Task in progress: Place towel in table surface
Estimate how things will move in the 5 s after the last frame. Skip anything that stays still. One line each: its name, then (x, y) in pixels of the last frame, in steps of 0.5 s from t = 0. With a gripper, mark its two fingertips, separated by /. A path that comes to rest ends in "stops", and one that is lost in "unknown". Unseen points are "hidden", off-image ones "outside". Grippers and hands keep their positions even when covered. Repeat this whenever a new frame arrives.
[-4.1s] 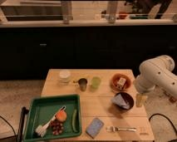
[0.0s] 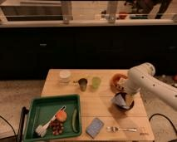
robot's right gripper: (127, 103)/(121, 85) (127, 104)/(122, 86) (129, 105)/(123, 88) (129, 106)/(124, 89) (128, 105)/(122, 88) (127, 102)/(123, 91) (127, 106)/(121, 89) (127, 107)/(121, 90) (128, 107)/(121, 90) (126, 105)/(121, 92) (126, 106)/(120, 91)

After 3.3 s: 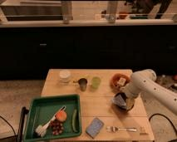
robot's right gripper: (127, 107)/(120, 89) (128, 107)/(121, 90) (127, 105)/(121, 91) (126, 106)/(120, 91) (127, 107)/(121, 91) (128, 107)/(121, 92) (127, 108)/(121, 93) (125, 108)/(120, 94) (123, 104)/(122, 99) (124, 100)/(123, 99) (124, 98)/(123, 96)

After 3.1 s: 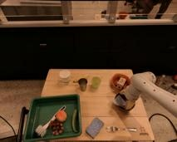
light blue towel: (121, 102) (121, 101) (120, 101) (119, 100) (119, 100) (118, 99) (117, 99) (115, 102) (112, 105) (110, 109) (110, 110)
robot's right gripper: (127, 108)/(121, 93) (125, 108)/(120, 95) (123, 102)/(122, 99) (124, 99)/(124, 98) (124, 97)/(123, 96) (124, 97)/(122, 94) (121, 98)/(120, 96) (117, 102)/(116, 100) (115, 105)/(114, 103) (113, 106)/(112, 104) (112, 107)/(111, 105)

